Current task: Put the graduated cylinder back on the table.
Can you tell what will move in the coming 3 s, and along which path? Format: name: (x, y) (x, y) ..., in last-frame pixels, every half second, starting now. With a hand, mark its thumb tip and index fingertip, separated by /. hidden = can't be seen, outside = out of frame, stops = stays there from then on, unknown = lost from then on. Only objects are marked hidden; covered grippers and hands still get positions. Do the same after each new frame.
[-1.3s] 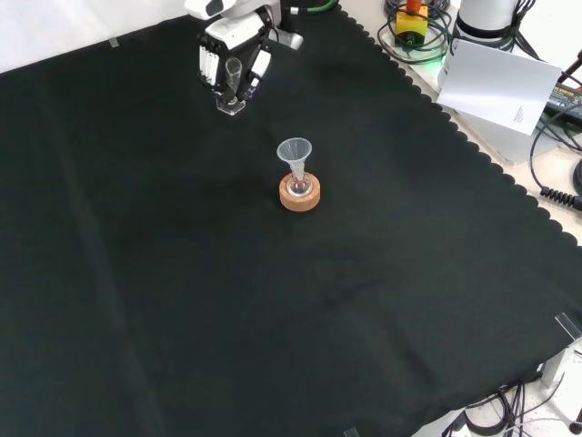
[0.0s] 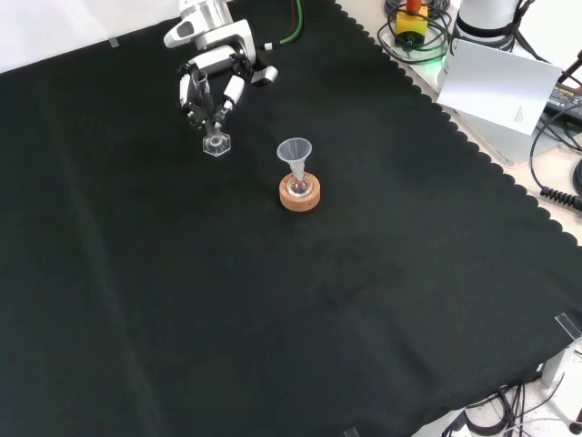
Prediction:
clear graduated cylinder: (209, 114) (208, 125) (207, 130) stops
five-fingered robot hand: (217, 120)/(199, 123) (217, 132)/(197, 136) (216, 138)/(196, 143) (216, 137)/(192, 144) (214, 123)/(180, 127) (210, 100)/(165, 97) (206, 77)/(150, 67)

